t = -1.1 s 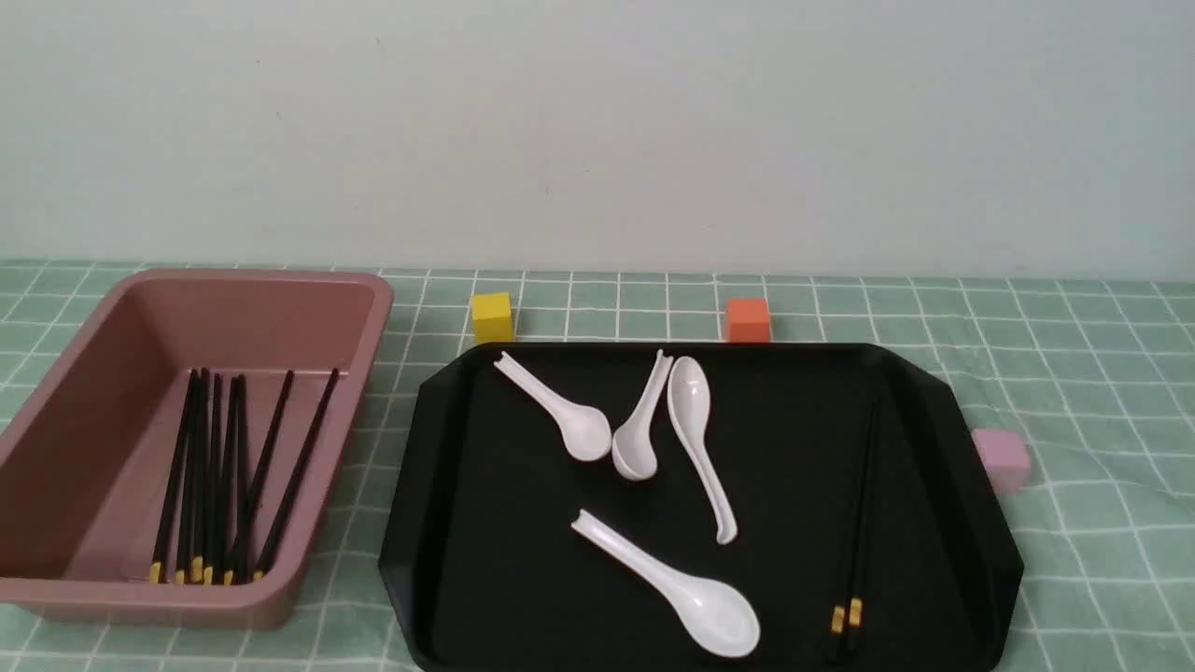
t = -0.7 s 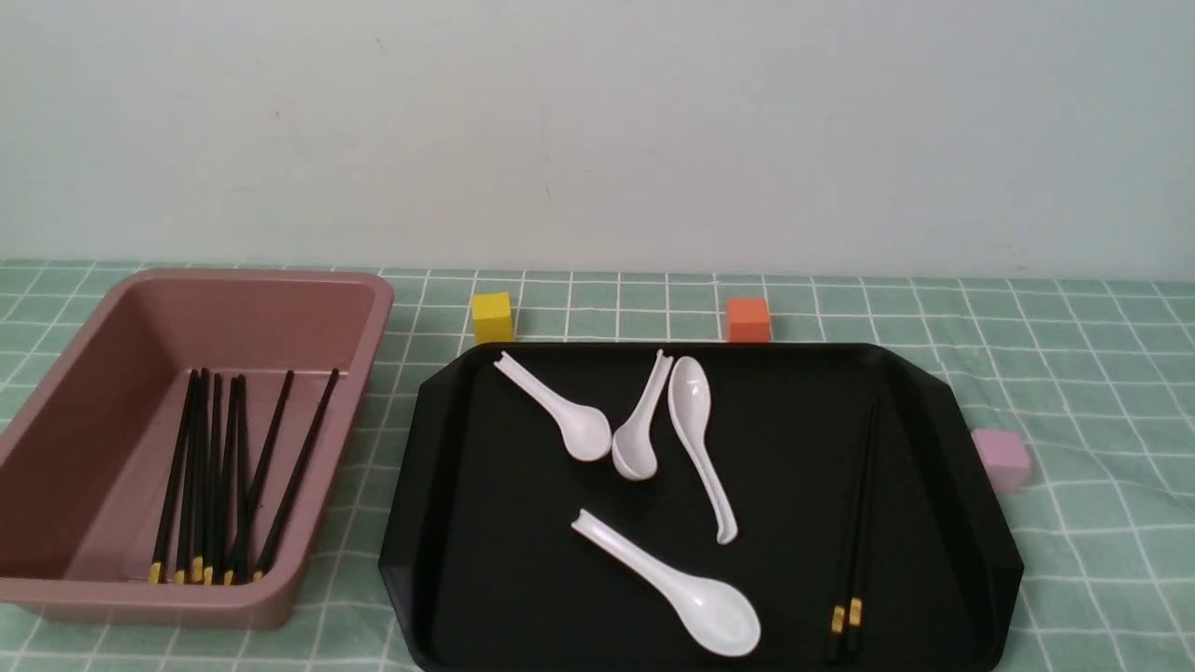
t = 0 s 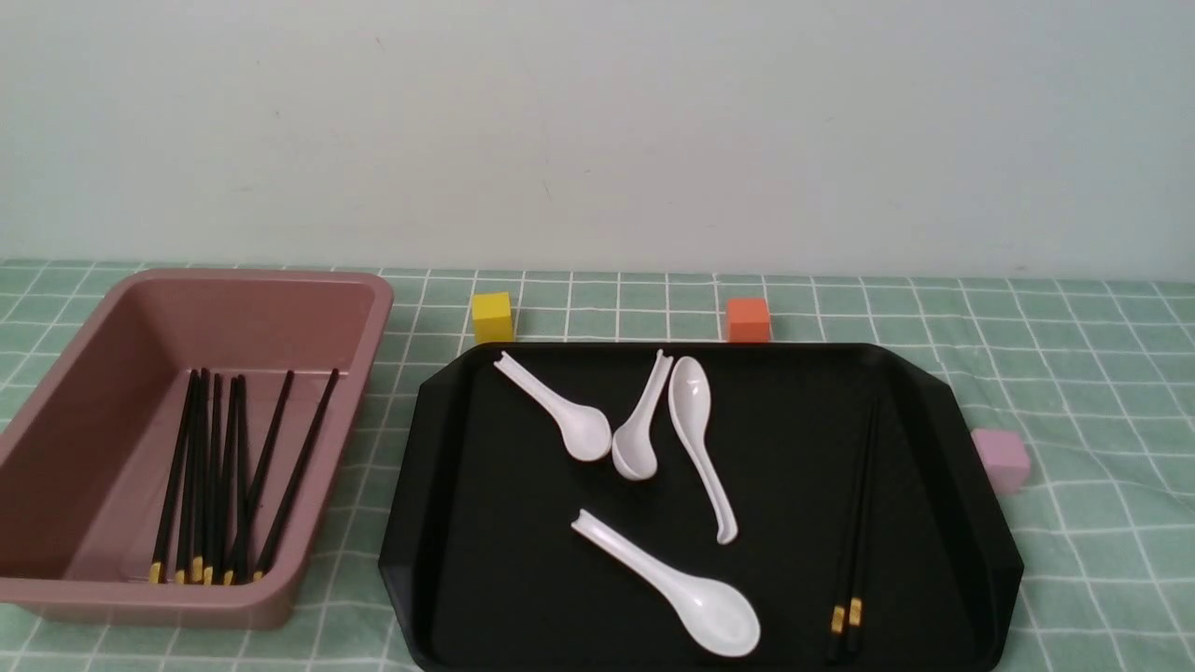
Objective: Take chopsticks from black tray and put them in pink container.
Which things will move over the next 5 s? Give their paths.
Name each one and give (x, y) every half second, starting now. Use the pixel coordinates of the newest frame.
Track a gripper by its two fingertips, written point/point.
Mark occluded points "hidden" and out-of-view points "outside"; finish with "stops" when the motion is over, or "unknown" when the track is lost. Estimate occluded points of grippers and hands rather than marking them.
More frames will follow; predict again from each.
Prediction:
pair of black chopsticks with gold bands: (859, 526) (859, 526) (859, 526) (859, 526) (859, 526) (859, 526) (859, 526) (851, 480) (717, 363) (242, 276) (235, 349)
robot's right gripper: outside outside outside outside (990, 656)/(1015, 657) (831, 558)/(892, 563) (823, 594)/(884, 602) (849, 598)/(872, 600) (748, 377)/(772, 380) (196, 398)/(223, 398) (205, 437)/(244, 439)

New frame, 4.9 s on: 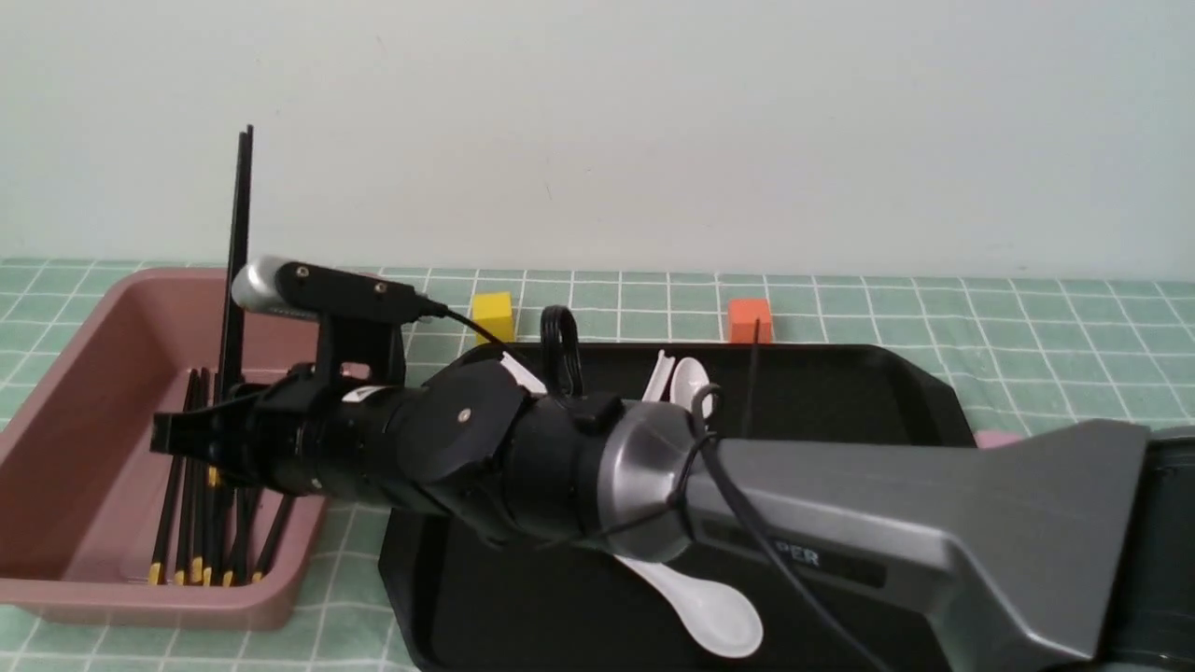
pair of black chopsticks with gold bands: (232, 327) (246, 437) (252, 482) stops
robot's right gripper: (212, 432)/(241, 433) (154, 467)/(201, 460) (551, 359)/(551, 359) outside outside outside outside outside outside outside outside

